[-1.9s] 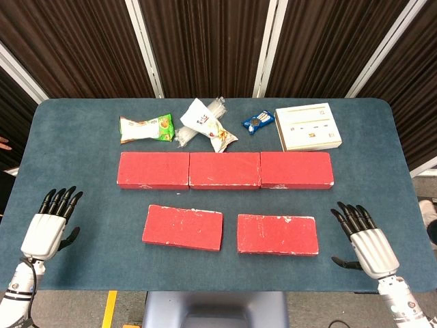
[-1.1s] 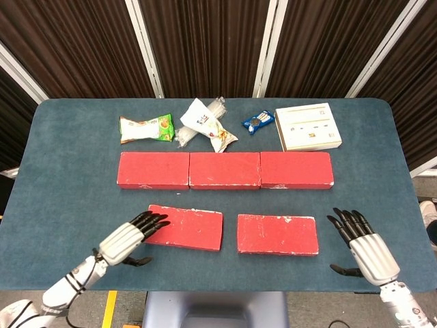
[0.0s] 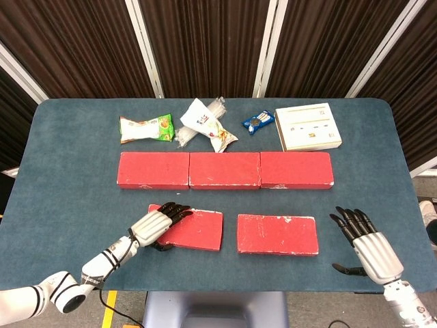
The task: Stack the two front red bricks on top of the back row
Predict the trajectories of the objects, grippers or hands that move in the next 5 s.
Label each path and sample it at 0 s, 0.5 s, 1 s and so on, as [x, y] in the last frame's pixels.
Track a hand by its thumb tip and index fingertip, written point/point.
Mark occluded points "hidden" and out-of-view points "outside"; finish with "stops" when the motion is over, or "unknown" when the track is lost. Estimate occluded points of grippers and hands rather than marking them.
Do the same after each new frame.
red brick: [183, 228] [182, 226] [184, 203] [184, 164] [190, 164] [189, 165] stops
left robot hand: [172, 245]/[193, 213] [171, 244]/[190, 208] [171, 223]/[187, 184] [176, 184]/[188, 145] [183, 182]/[196, 145] [181, 183]/[194, 147] [179, 183]/[193, 149] [178, 184]/[194, 149] [149, 204]/[163, 167] [110, 226]/[120, 188] [97, 231]/[104, 191]
right robot hand: [333, 264]/[330, 215] [332, 266]/[328, 216] [332, 265]/[328, 216] [334, 261]/[332, 211] [335, 257]/[334, 208] [335, 257]/[334, 207] [334, 256]/[333, 207] [333, 256]/[332, 207] [317, 261]/[310, 213] [288, 260]/[277, 214] [274, 255]/[264, 211]

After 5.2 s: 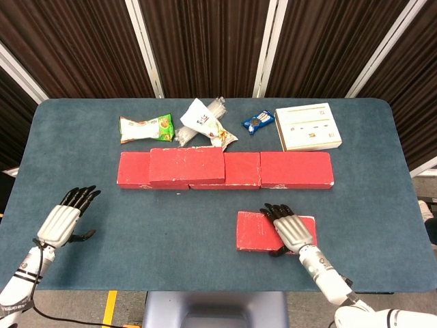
red brick: [277, 233] [276, 224] [276, 191] [274, 161] [271, 161] [266, 164] [265, 164] stops
left robot hand: [94, 231]/[100, 191] [91, 232]/[95, 192] [82, 227]/[84, 188] [74, 221]/[75, 183] [74, 220]/[76, 183] [75, 220]/[76, 183] [76, 221]/[77, 184] [76, 221]/[78, 184] [76, 221]/[78, 184] [76, 221]/[78, 184] [79, 223]/[81, 185]
right robot hand: [270, 253]/[260, 210] [268, 244]/[261, 202] [268, 211]/[259, 170] [267, 179]/[256, 140] [265, 177]/[252, 140] [261, 181]/[248, 144] [259, 181]/[247, 143] [258, 180]/[246, 141] [256, 182]/[243, 142] [255, 182]/[243, 143] [289, 168]/[284, 126]

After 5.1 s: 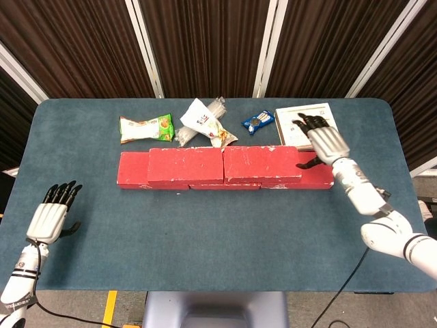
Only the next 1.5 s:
right robot hand: [296, 165]/[293, 122] [306, 167]/[309, 148] [300, 170]/[301, 152] [297, 171]/[298, 153]

